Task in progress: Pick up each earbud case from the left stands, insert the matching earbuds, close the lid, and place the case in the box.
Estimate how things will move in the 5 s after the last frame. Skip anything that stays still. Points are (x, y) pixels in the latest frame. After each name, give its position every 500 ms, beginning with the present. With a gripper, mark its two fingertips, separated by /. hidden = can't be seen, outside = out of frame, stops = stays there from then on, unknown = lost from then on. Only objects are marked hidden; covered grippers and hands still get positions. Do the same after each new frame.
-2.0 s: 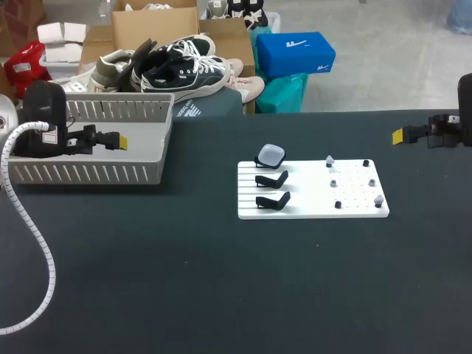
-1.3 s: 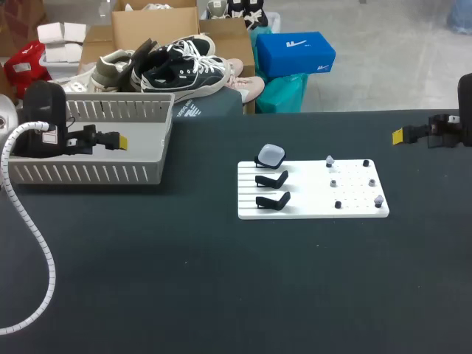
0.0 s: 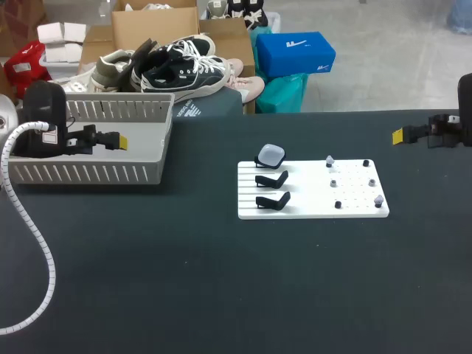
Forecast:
robot's left gripper: (91, 149)/(124, 145) (108, 122)/(137, 132) (140, 108)/(155, 133) (180, 111)/(184, 141) (214, 118)/(218, 147) (243, 133)/(245, 160) (250, 138)/(252, 159) (256, 141)/(256, 162) (264, 145)/(264, 165) (268, 145)/(269, 163) (271, 149)/(271, 161)

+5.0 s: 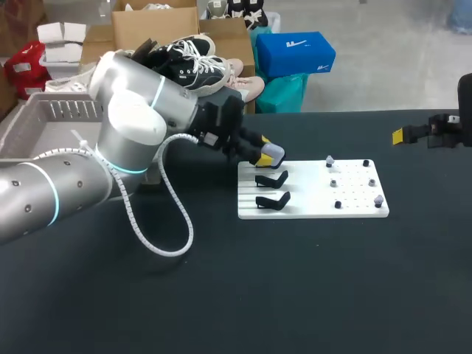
lavender earbud case: (271, 155) (270, 146) (265, 129) (263, 128) (260, 129) (257, 131) (259, 133) (273, 137) (293, 139) (298, 139) (298, 139)
robot's left gripper: (271, 149)/(271, 161) (270, 146)/(270, 154) (266, 128)/(267, 135) (264, 127)/(264, 136) (257, 129)/(257, 138) (256, 129)/(257, 139) (257, 132)/(258, 142) (277, 134)/(277, 144) (296, 137)/(295, 146) (300, 138)/(299, 147) (300, 137)/(299, 146)
robot's right gripper: (396, 139)/(428, 142) (396, 139)/(428, 142) (396, 139)/(428, 142) (396, 139)/(428, 142) (396, 139)/(428, 142) (396, 139)/(428, 142) (396, 139)/(428, 142) (391, 145)/(423, 146) (362, 155)/(392, 149) (341, 154)/(369, 146) (326, 151)/(354, 142)

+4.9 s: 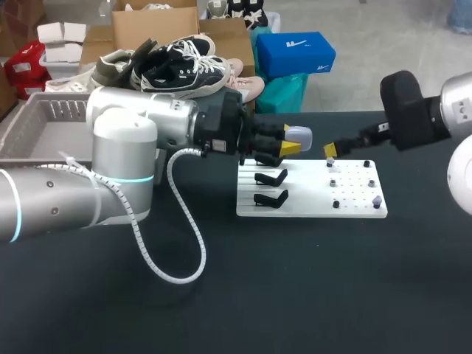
robot's right gripper: (328, 151)/(356, 143) (319, 152)/(346, 142) (307, 148)/(334, 140) (304, 148)/(331, 139) (304, 146)/(331, 138) (303, 137)/(331, 130) (315, 131)/(344, 118) (353, 151)/(386, 137) (366, 170)/(406, 157) (375, 196)/(409, 185) (378, 198)/(401, 189)

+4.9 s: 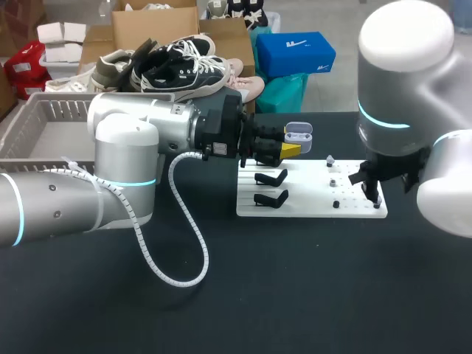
lavender earbud: (377, 201) (377, 201) (377, 201) (377, 201) (377, 201) (377, 201) (378, 201) (379, 179) hidden (319, 147) (318, 141)
robot's right gripper: (377, 197)/(404, 188) (374, 200)/(394, 193) (374, 199)/(389, 194) (373, 203)/(387, 198) (373, 204)/(386, 200) (375, 205)/(385, 201) (377, 204)/(384, 201) (378, 182)/(386, 179) (352, 162)/(359, 160) (318, 149)/(325, 146) (314, 143)/(321, 139)

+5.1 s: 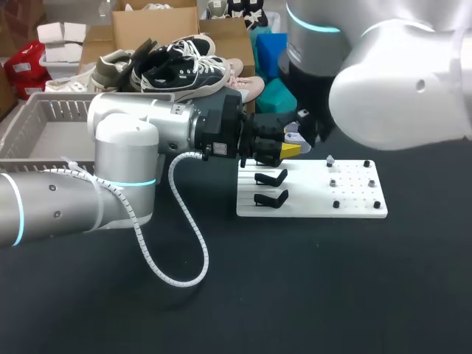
lavender earbud: (318, 139) (315, 131) (318, 129) (319, 131) (315, 134) (313, 136) (312, 138) (312, 140) stops
robot's right gripper: (313, 142)/(320, 138) (313, 133)/(320, 129) (316, 128)/(323, 125) (317, 131)/(324, 128) (313, 133)/(321, 132) (314, 133)/(322, 132) (310, 136)/(318, 136) (311, 138)/(319, 137) (312, 142)/(320, 141) (312, 140)/(321, 140) (308, 140)/(321, 139)

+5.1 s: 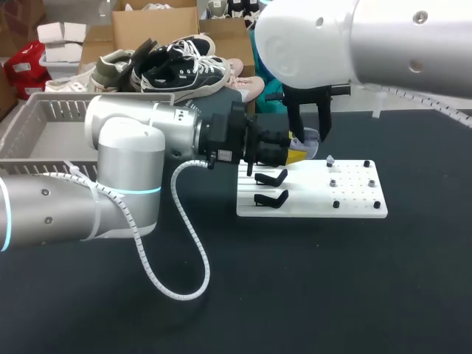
lavender earbud case: (305, 144) (305, 144) (305, 144) (300, 147) (294, 150) stops
lavender earbud: (311, 143) (311, 143) (311, 143) (307, 147) (301, 150) stops
robot's left gripper: (304, 144)/(304, 154) (305, 145)/(304, 155) (304, 145)/(304, 155) (300, 146)/(300, 156) (293, 150)/(293, 161) stops
robot's right gripper: (306, 139)/(322, 138) (310, 120)/(332, 120) (343, 119)/(364, 123) (341, 130)/(361, 136) (329, 144)/(348, 148) (322, 154)/(340, 157) (324, 159)/(341, 164) (324, 158)/(340, 164) (323, 159)/(338, 166) (324, 160)/(337, 166) (327, 162)/(333, 164)

